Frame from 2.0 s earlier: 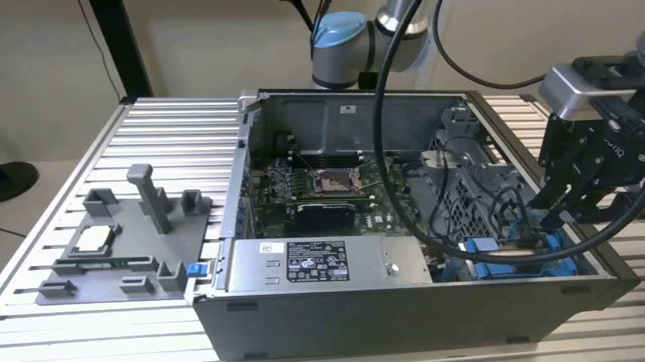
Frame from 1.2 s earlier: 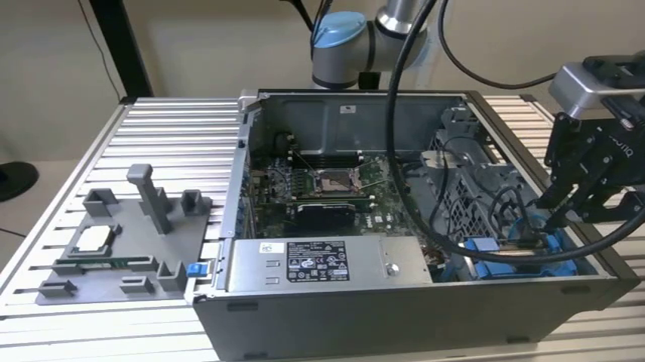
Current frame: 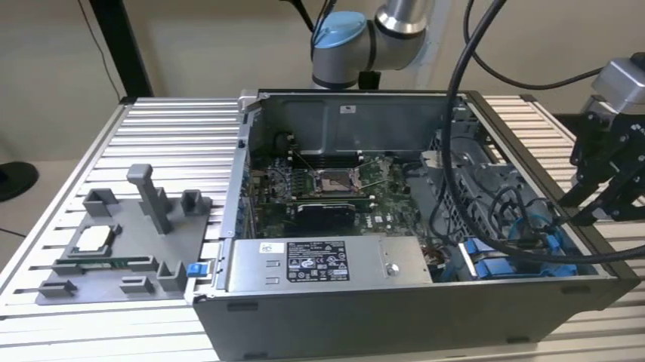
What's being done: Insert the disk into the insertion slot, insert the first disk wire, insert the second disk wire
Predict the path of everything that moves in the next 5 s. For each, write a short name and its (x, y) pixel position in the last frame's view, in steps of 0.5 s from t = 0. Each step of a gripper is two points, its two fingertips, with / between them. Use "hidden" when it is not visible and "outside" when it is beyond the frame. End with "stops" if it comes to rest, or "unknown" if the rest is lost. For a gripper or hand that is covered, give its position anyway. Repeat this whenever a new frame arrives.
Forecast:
gripper: (559, 177)/(601, 239) (561, 177)/(604, 239) (565, 180)/(608, 244) (564, 181)/(605, 246) (563, 181)/(603, 247) (562, 181)/(600, 249) (557, 181)/(592, 249) (554, 178)/(587, 245) stops

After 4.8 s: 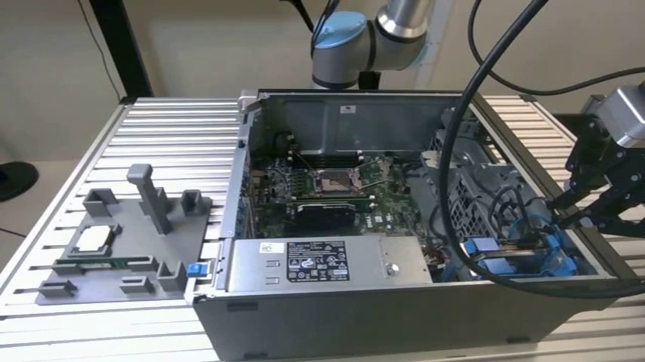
gripper: (554, 178)/(586, 246) (554, 178)/(586, 246) (553, 177)/(585, 245) (552, 173)/(581, 241) (554, 172)/(582, 241) (558, 173)/(585, 244) (558, 175)/(585, 246) (556, 177)/(583, 248) (559, 215)/(559, 215) stops

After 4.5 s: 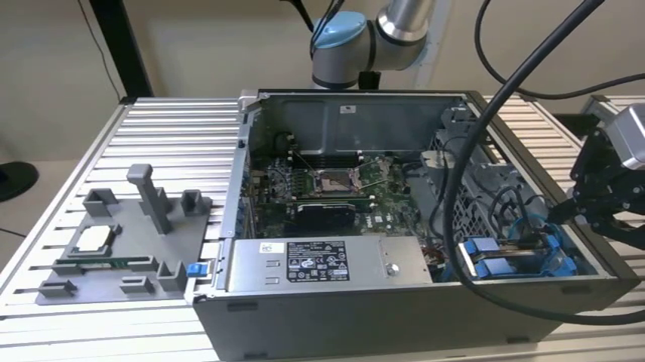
gripper: (559, 215)/(559, 215) (559, 212)/(559, 212) (555, 208)/(555, 208) (549, 206)/(549, 206) (533, 204)/(533, 204) (519, 204)/(519, 204) (519, 206)/(519, 206) (517, 210)/(517, 210) (515, 214)/(515, 214) (509, 218)/(509, 218) (509, 220)/(509, 220)

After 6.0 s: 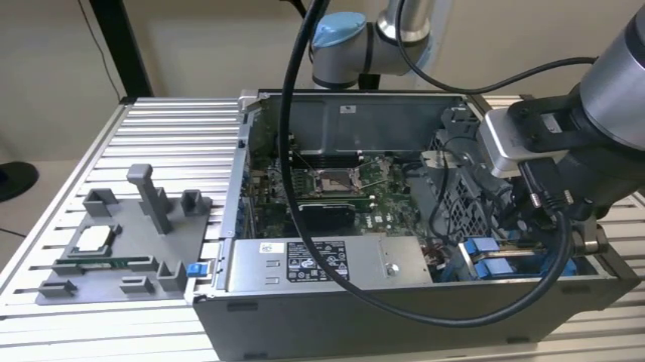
gripper: (509, 220)/(509, 220) (509, 222)/(509, 222) (509, 224)/(509, 224) (509, 224)/(509, 224) (508, 226)/(508, 226) (507, 228)/(507, 228) (506, 229)/(506, 229) (506, 229)/(506, 229) (503, 228)/(503, 228) (500, 226)/(500, 226) (505, 234)/(505, 234)

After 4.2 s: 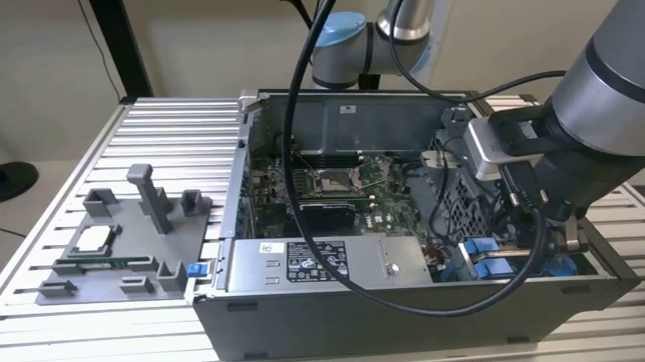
gripper: (501, 226)/(501, 226) (502, 230)/(502, 230) (508, 233)/(508, 233) (516, 232)/(516, 232) stops

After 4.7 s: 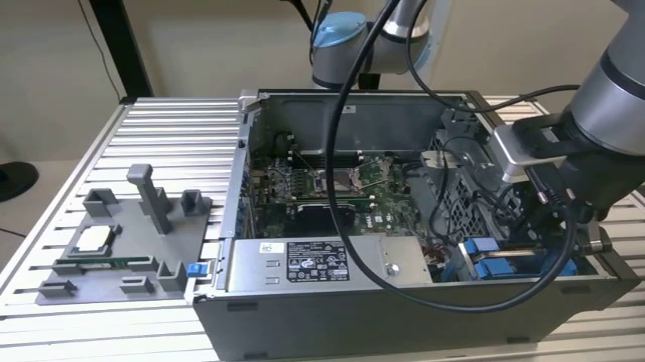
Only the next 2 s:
gripper: (520, 233)/(520, 233) (518, 235)/(518, 235) (516, 237)/(516, 237) (506, 201)/(538, 266) (514, 188)/(549, 254)

